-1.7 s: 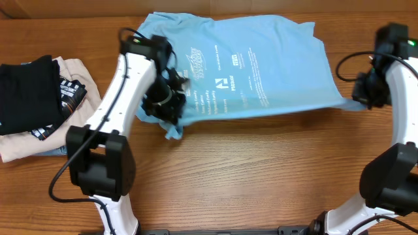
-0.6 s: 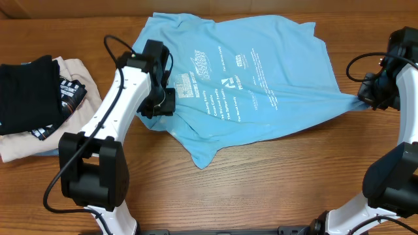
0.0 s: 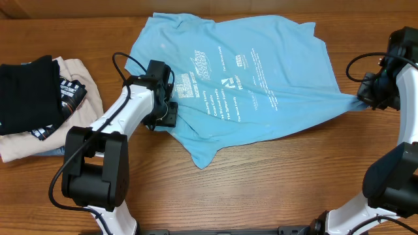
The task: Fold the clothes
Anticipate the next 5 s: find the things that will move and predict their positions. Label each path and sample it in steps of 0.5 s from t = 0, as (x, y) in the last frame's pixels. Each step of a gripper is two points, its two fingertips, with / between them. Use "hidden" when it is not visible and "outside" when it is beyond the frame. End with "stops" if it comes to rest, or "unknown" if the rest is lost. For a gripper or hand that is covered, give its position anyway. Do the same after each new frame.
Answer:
light blue t-shirt: (233, 81) (233, 81) (233, 81) (233, 81) (233, 82) (233, 82) (233, 82) (234, 75) (230, 77) (215, 111) (211, 102)
robot's left gripper: (159, 122)/(173, 123) (159, 123)/(173, 124) (161, 121)/(174, 122) (165, 128)/(171, 129) (163, 122)/(170, 123) (159, 130)/(168, 131) (165, 131)/(165, 131) (160, 111)/(161, 111) (96, 61)/(96, 61) (11, 56)/(11, 56) (73, 6)/(74, 6)
robot's right gripper: (370, 105)/(370, 105) (370, 105)/(370, 105) (370, 105)/(370, 105) (370, 105)/(370, 106) (370, 106)/(370, 106) (370, 105)/(370, 105) (370, 105)/(370, 105) (368, 105)/(369, 105) (399, 80)/(399, 80) outside outside

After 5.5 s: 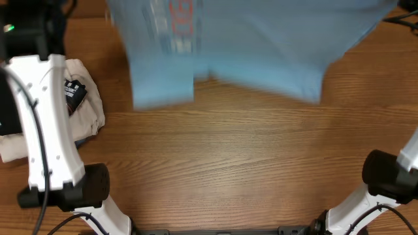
light blue t-shirt: (242, 29) (225, 29) (232, 76) (233, 81) (229, 91) (225, 101) (224, 95) (222, 92) stops
robot's left gripper: outside (105, 37)/(106, 37) (143, 114)/(143, 114) (136, 149)/(136, 149) (131, 166)/(131, 166) (121, 168)/(121, 168) (125, 143)/(125, 143) (132, 127)/(132, 126) (132, 113)/(132, 112) (135, 113)/(135, 113) (136, 112)/(136, 112)
robot's right gripper: outside (393, 35)/(394, 35) (354, 103)/(354, 103) (365, 124)/(365, 124) (360, 148)/(360, 148) (368, 149)/(368, 149) (363, 133)/(363, 133) (356, 112)/(356, 112) (347, 110)/(347, 110) (345, 103)/(345, 103) (338, 98)/(338, 98)

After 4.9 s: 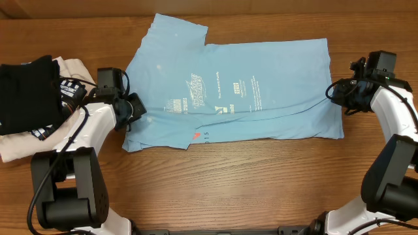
light blue t-shirt: (222, 91) (222, 91) (222, 91) (222, 91) (222, 91) (222, 91) (222, 91) (222, 91) (224, 101) (219, 106) (219, 108)
robot's left gripper: (136, 113)/(136, 113) (134, 113)/(134, 113) (133, 113)/(133, 113) (132, 113)/(133, 113) (128, 115)/(136, 111) (136, 122)/(149, 115) (136, 135)/(149, 129) (135, 133)/(149, 127) (133, 147)/(146, 141) (126, 153)/(139, 146) (119, 145)/(136, 136)
robot's right gripper: (337, 98)/(338, 98) (342, 99)/(342, 99) (341, 104)/(341, 104) (335, 100)/(346, 103) (329, 103)/(348, 108) (326, 114)/(345, 120) (323, 119)/(338, 125) (322, 123)/(330, 126) (327, 142)/(335, 146) (333, 151)/(339, 155) (339, 140)/(347, 145)

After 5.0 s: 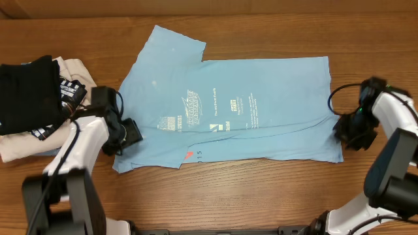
robot's left gripper: (121, 148)/(137, 139) (108, 102)/(139, 93) (116, 45)/(144, 39) (130, 56)/(154, 51) (142, 60)/(151, 58) (148, 62)/(148, 62) (148, 65)/(148, 65) (148, 66)/(148, 66) (148, 67)/(148, 66) (148, 66)/(148, 66) (141, 56)/(141, 56)
robot's right gripper: (338, 144)/(345, 148) (346, 102)/(361, 110) (343, 101)/(359, 109) (343, 103)/(358, 111) (343, 102)/(359, 111) (348, 76)/(365, 84) (319, 65)/(336, 69) (313, 61)/(330, 64) (318, 60)/(325, 61) (323, 62)/(324, 62) (330, 63)/(330, 63)

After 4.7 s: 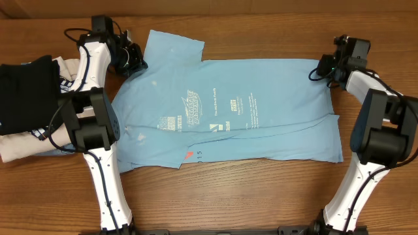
light blue t-shirt: (219, 108) (221, 110) (222, 117) (222, 124) (223, 131) stops
robot's left gripper: (146, 66)/(146, 66) (135, 52)/(135, 52) (121, 65)/(121, 65) (117, 88)/(118, 88) (117, 100)/(118, 100) (123, 124)/(123, 124) (124, 135)/(124, 135) stops
robot's right gripper: (324, 64)/(324, 64) (337, 61)/(337, 61) (343, 87)/(343, 87) (347, 97)/(347, 97) (344, 107)/(344, 107) (343, 116)/(343, 116) (342, 121)/(343, 122) (340, 124)/(345, 126) (339, 124)/(344, 126) (326, 134)/(330, 135) (323, 138)/(327, 140)

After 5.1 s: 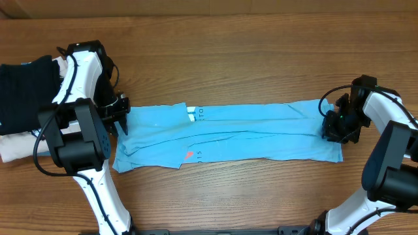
robot's left gripper: (118, 137)/(128, 134) (123, 127)/(138, 122) (122, 131)/(136, 127) (122, 139)/(134, 136) (130, 139)/(130, 139) (117, 147)/(118, 147) (110, 133)/(118, 131) (107, 131)/(128, 125) (121, 141)/(135, 136) (132, 144)/(132, 144) (124, 148)/(124, 148)

